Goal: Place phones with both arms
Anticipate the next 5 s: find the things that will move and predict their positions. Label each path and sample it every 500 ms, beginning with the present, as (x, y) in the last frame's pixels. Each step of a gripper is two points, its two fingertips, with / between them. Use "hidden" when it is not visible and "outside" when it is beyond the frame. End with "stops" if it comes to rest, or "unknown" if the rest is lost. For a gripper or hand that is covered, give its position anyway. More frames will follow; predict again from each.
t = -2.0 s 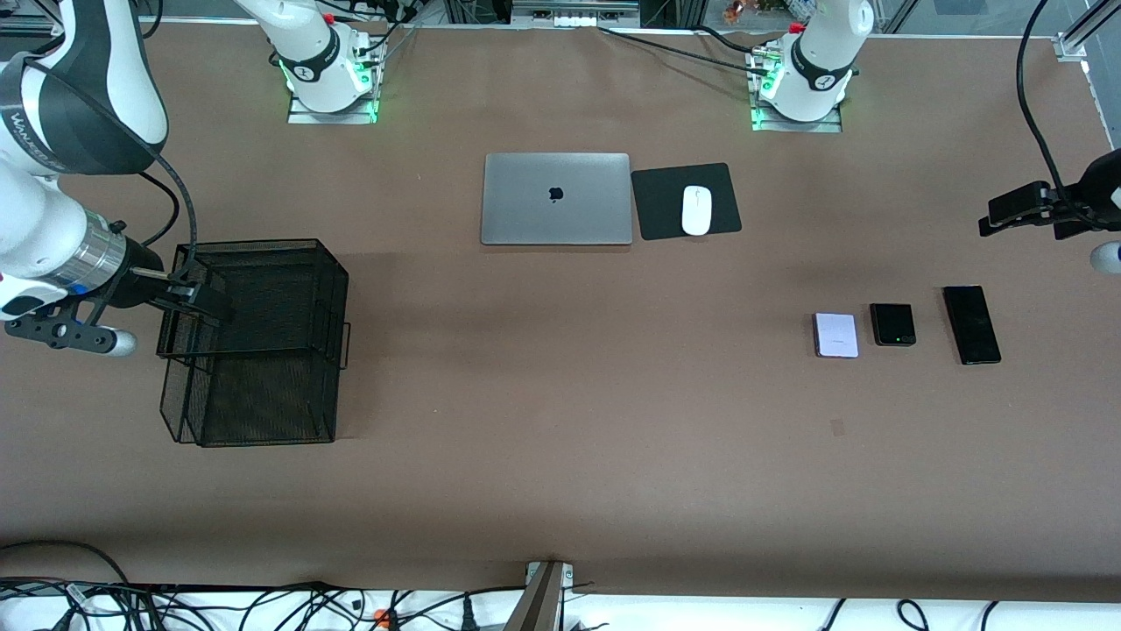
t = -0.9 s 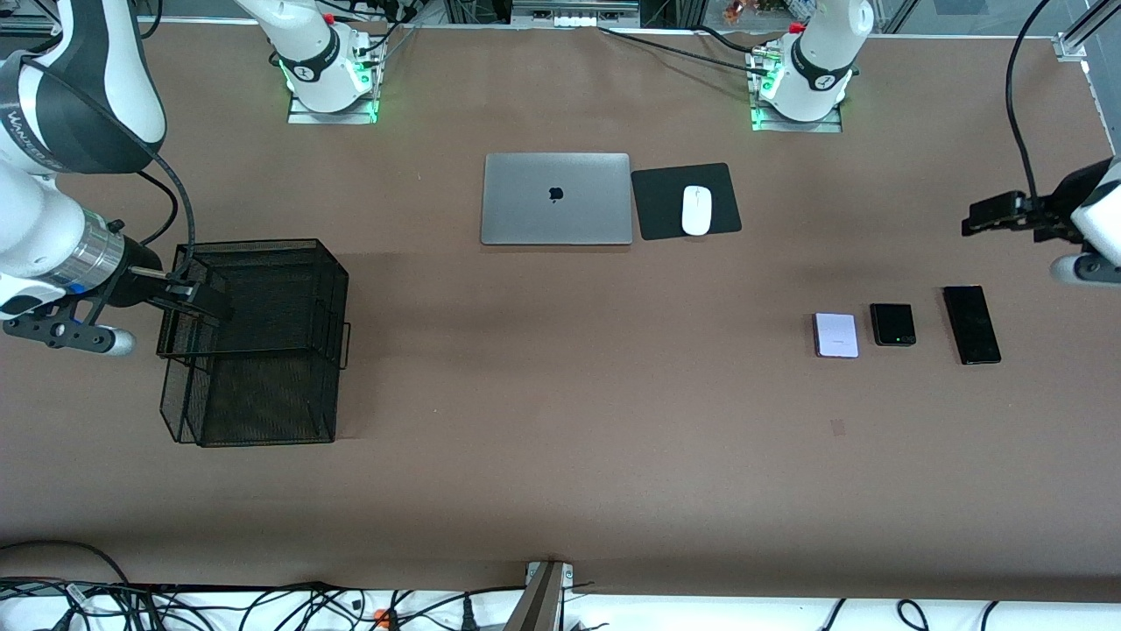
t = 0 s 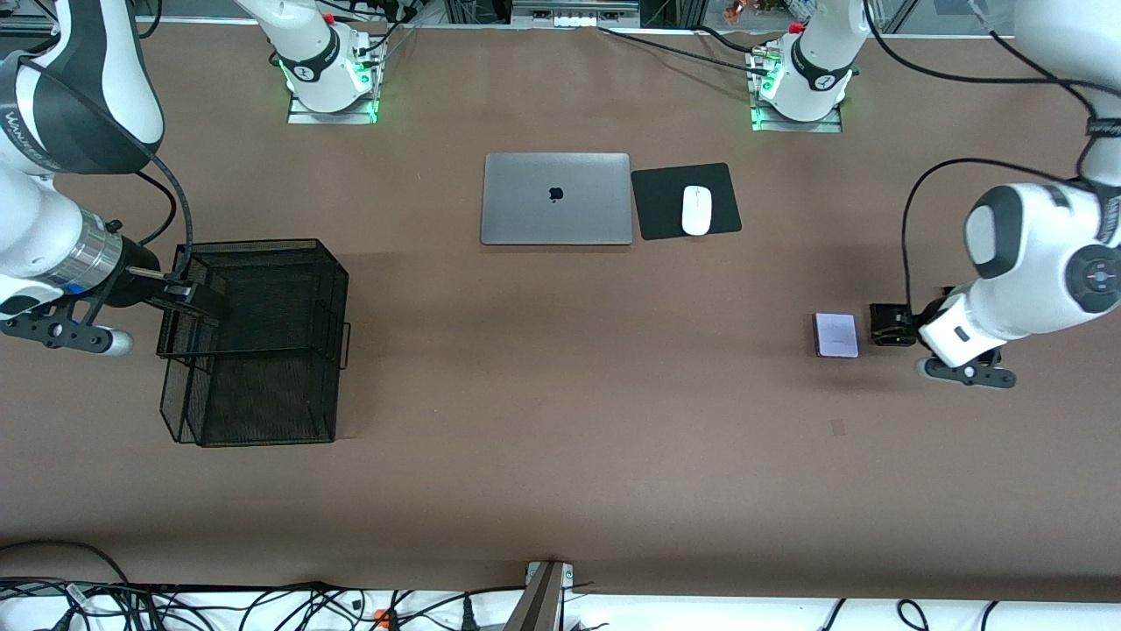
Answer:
lilac folded phone: (835, 335) (835, 335) (835, 335) (835, 335) (835, 335) (835, 335) (808, 353) (730, 363) hidden hidden hidden
robot's left gripper: (873, 335)/(924, 343) (845, 338)/(891, 346) (825, 337)/(871, 340) (813, 340)/(856, 342) (811, 342)/(853, 344) (814, 343)/(852, 345) (802, 357)/(842, 357) (691, 376)/(730, 368) (578, 356)/(619, 351) (500, 332)/(540, 333) (488, 340)/(527, 339)

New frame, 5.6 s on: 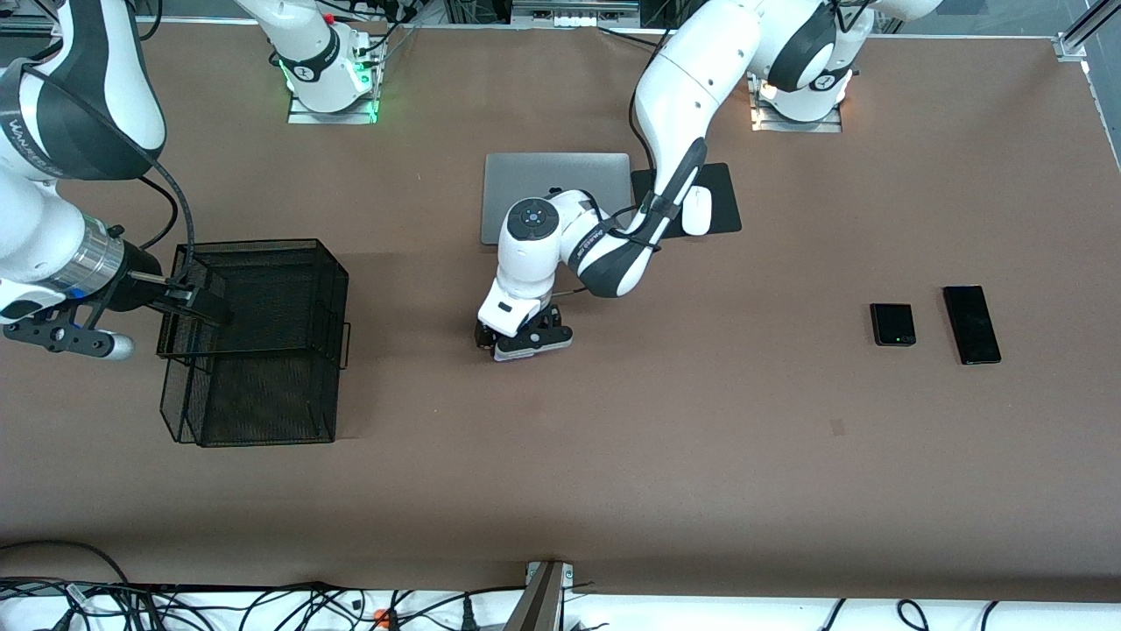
lilac folded phone: (511, 337) (511, 337) (511, 337) (511, 337) (511, 337) (511, 337) (495, 338) (447, 344) (399, 350) (336, 346) (236, 315)
robot's left gripper: (492, 350)/(537, 342) (545, 374)/(593, 359) (653, 366)/(704, 359) (766, 340)/(819, 342) (843, 321)/(895, 328) (850, 325)/(897, 331) (871, 324)/(918, 328) (873, 324)/(919, 327) (874, 324)/(919, 327) (867, 327)/(909, 329) (871, 328)/(908, 329)
robot's right gripper: (172, 310)/(228, 321) (173, 309)/(229, 321) (252, 307)/(308, 318) (416, 311)/(469, 310) (465, 336)/(512, 328) (494, 343)/(538, 329) (490, 349)/(532, 333) (489, 348)/(532, 333) (481, 365)/(520, 351) (262, 362)/(318, 360) (178, 315)/(230, 320)

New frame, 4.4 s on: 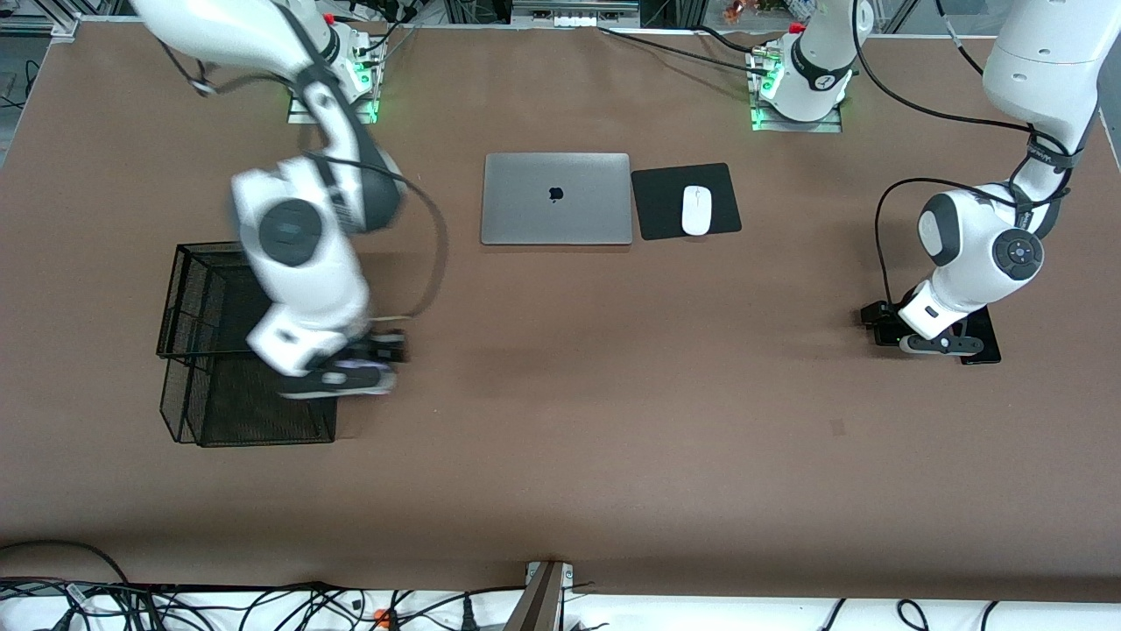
lilac folded phone: (364, 354) (264, 323) (206, 297) (210, 294) (214, 296) (221, 302) stops
black folded phone: (892, 324) (892, 324) (892, 325) (845, 342) (778, 353) (692, 349) (605, 341) (540, 324) hidden hidden (506, 317)
robot's left gripper: (868, 326)/(912, 328) (871, 328)/(908, 329) (869, 326)/(905, 329) (852, 341)/(888, 344) (751, 365)/(787, 359) (669, 366)/(703, 354) (584, 346)/(619, 332) (518, 331)/(554, 322) (486, 316)/(523, 314) (486, 317)/(524, 317) (496, 345)/(543, 341)
robot's right gripper: (337, 374)/(389, 369) (180, 324)/(234, 327) (183, 297)/(231, 301) (191, 298)/(236, 299) (193, 299)/(237, 301) (187, 304)/(238, 305) (181, 310)/(233, 312) (152, 328)/(211, 328) (145, 324)/(207, 323) (148, 324)/(209, 323) (157, 324)/(219, 322)

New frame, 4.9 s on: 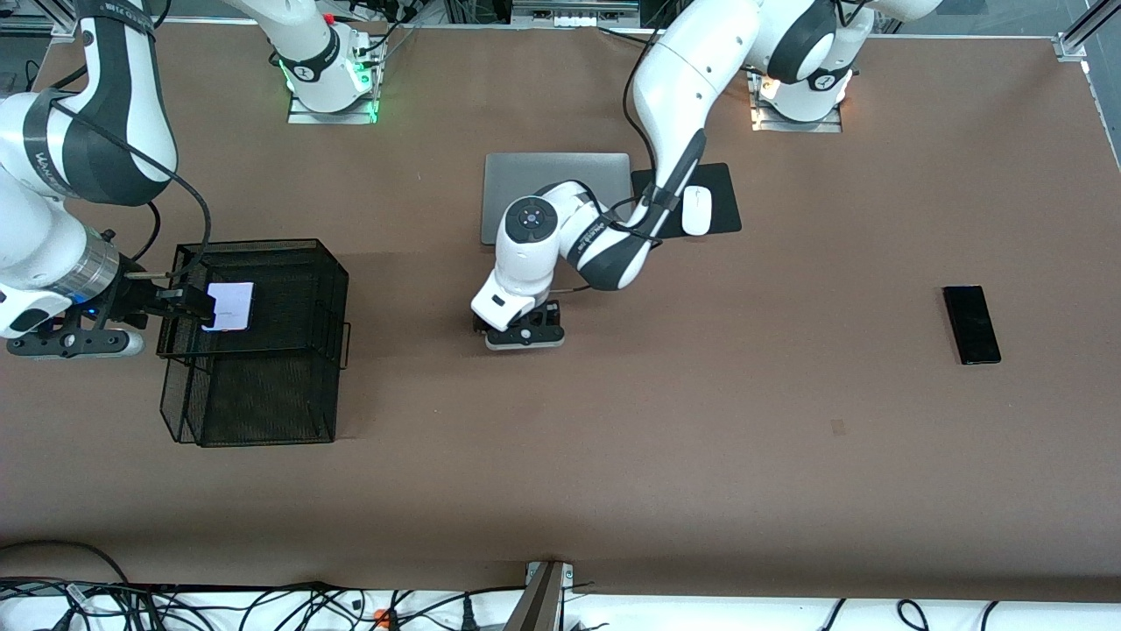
black folded phone: (506, 317) (506, 317) (506, 317) (506, 317) (506, 317) (506, 317) (506, 317) (503, 318) (458, 327) (296, 368) (240, 399)
robot's left gripper: (490, 335)/(536, 333) (556, 353)/(606, 344) (692, 338)/(743, 338) (812, 332)/(866, 341) (898, 324)/(953, 335) (948, 315)/(1002, 317) (971, 303)/(1021, 299) (954, 311)/(998, 307) (946, 316)/(989, 312) stops
robot's right gripper: (149, 324)/(211, 323) (257, 307)/(317, 311) (443, 308)/(495, 310) (488, 320)/(534, 311) (493, 329)/(537, 319) (489, 329)/(533, 317) (487, 333)/(529, 320) (496, 330)/(532, 319) (432, 353)/(476, 347) (215, 393)/(270, 391) (211, 433)/(261, 431)

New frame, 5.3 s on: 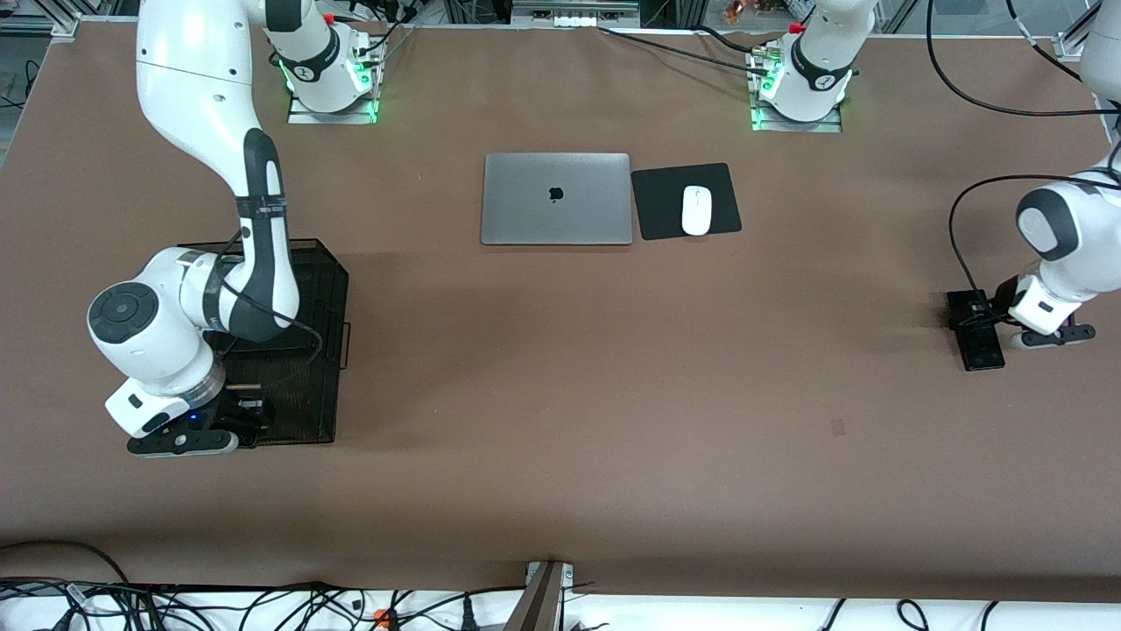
long black smartphone: (976, 330) (936, 354) (866, 370) (751, 375) (637, 362) (550, 339) (517, 322) stops
robot's left gripper: (954, 325)/(988, 321) (951, 345)/(986, 338) (837, 367)/(874, 359) (724, 376)/(760, 363) (607, 361)/(643, 348) (519, 322)/(556, 321) (500, 311)/(537, 313) (491, 323)/(536, 322) (527, 359)/(576, 351) (655, 384)/(707, 367) (837, 376)/(898, 362)
robot's right gripper: (215, 434)/(262, 432) (219, 413)/(264, 405) (227, 414)/(274, 407) (215, 406)/(266, 397) (172, 350)/(228, 346) (184, 340)/(244, 338) (187, 341)/(246, 337) (187, 340)/(246, 337) (200, 339)/(260, 337) (328, 347)/(386, 355) (448, 364)/(498, 370)

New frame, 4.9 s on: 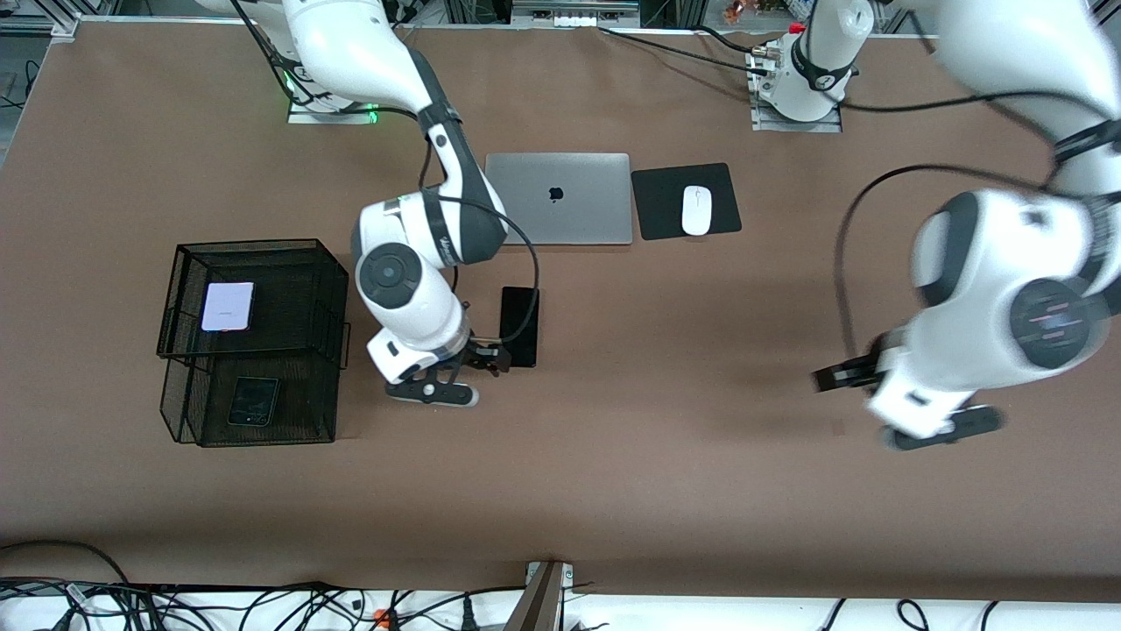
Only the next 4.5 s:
long black smartphone: (518, 326) (518, 326) (518, 326) (518, 326) (518, 326) (518, 326) (517, 328) (475, 348) (399, 354) (282, 323)
robot's left gripper: (817, 381)/(877, 367) (895, 311)/(962, 302) (938, 229)/(1013, 226) (930, 210)/(1003, 208) (927, 209)/(1000, 208) stops
robot's right gripper: (443, 365)/(493, 370) (480, 341)/(527, 340) (484, 330)/(529, 324) (498, 331)/(542, 325) (496, 330)/(540, 325) (498, 330)/(540, 325) (499, 332)/(535, 327) (460, 352)/(499, 349) (380, 354)/(423, 357) (257, 337)/(306, 332)

